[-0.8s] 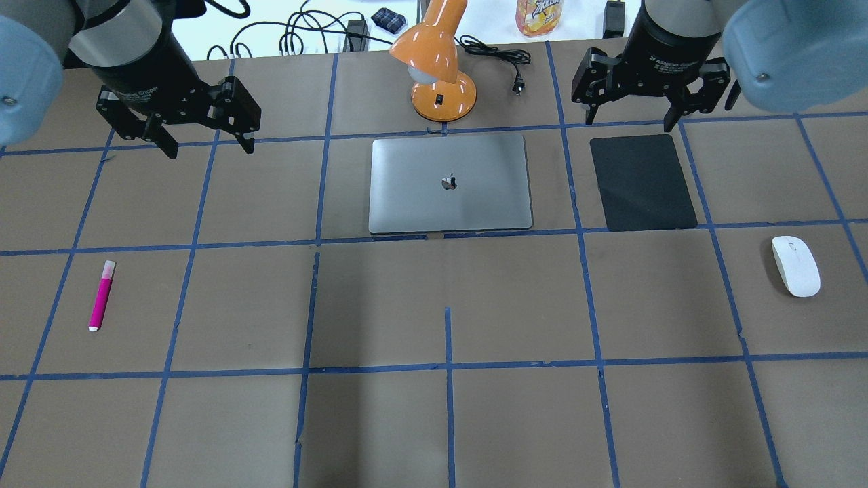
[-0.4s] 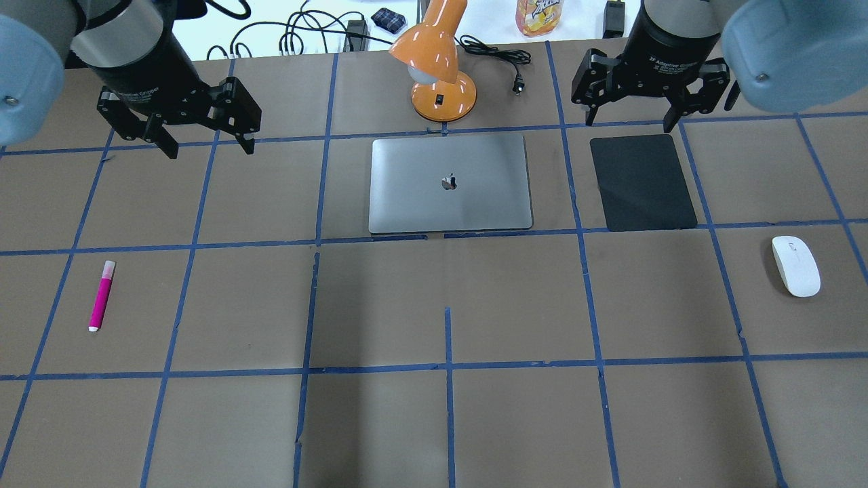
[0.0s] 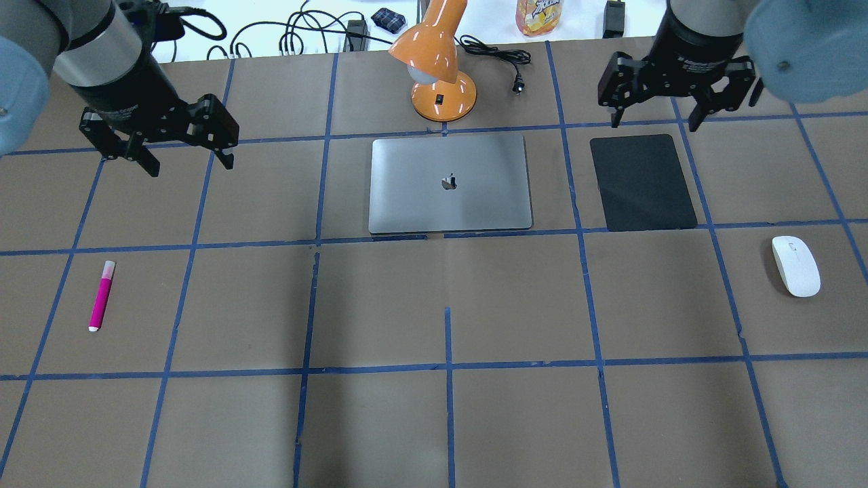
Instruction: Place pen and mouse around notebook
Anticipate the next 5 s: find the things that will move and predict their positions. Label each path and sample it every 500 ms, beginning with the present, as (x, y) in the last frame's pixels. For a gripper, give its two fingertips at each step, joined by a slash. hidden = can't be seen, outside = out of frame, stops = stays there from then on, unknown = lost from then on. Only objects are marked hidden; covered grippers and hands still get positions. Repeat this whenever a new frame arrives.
pink pen: (102, 296) (102, 296) (102, 296) (102, 296) (102, 296) (103, 296) (107, 297) (131, 293) (196, 283) (290, 273) (377, 266)
white computer mouse: (796, 266) (796, 266) (796, 266) (796, 266) (796, 266) (795, 266) (788, 250) (733, 204) (667, 165) (654, 167) (643, 168)
robot's left gripper: (159, 173)/(226, 166) (71, 225)/(128, 212) (58, 276)/(108, 267) (74, 291)/(118, 284) (86, 295)/(122, 290) (95, 297)/(121, 293) (104, 298)/(113, 296) (126, 297)/(135, 294) (187, 289)/(196, 284) (282, 277)/(290, 271) (372, 272)/(377, 263)
robot's right gripper: (620, 122)/(691, 127) (748, 138)/(820, 144) (793, 180)/(851, 180) (761, 239)/(811, 235) (767, 259)/(816, 254) (770, 267)/(814, 263) (772, 263)/(804, 261) (720, 196)/(752, 193) (639, 163)/(668, 161) (626, 166)/(660, 164) (638, 143)/(688, 139)

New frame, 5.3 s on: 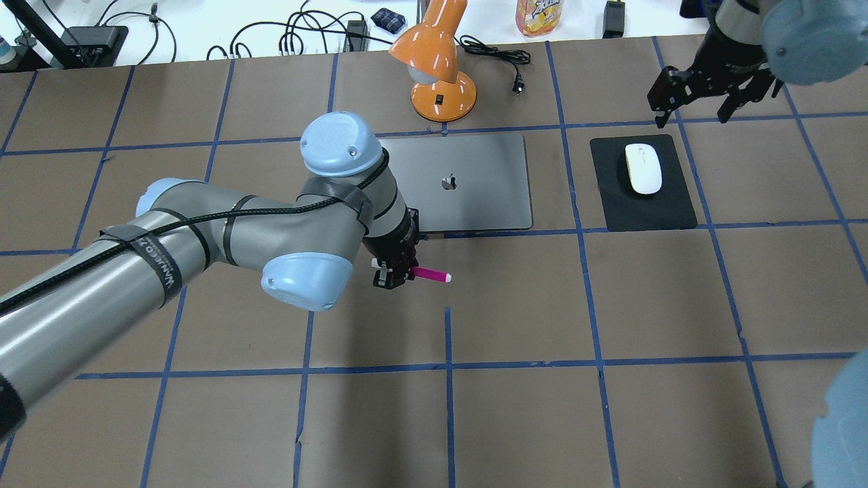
pink pen: (412, 271) (438, 274) (449, 282) (447, 291) stops
robot's left gripper: (408, 277)/(411, 268) (438, 277)/(439, 268) (448, 288)/(448, 280) (440, 301)/(441, 288) (417, 291)/(427, 245) (314, 260)/(351, 220) (245, 227)/(298, 195) (201, 183)/(265, 163) (176, 154)/(246, 145) (166, 142)/(238, 137) (173, 143)/(244, 139)
robot's right gripper: (660, 123)/(717, 119) (687, 95)/(754, 89) (661, 96)/(730, 88) (646, 98)/(716, 90) stops

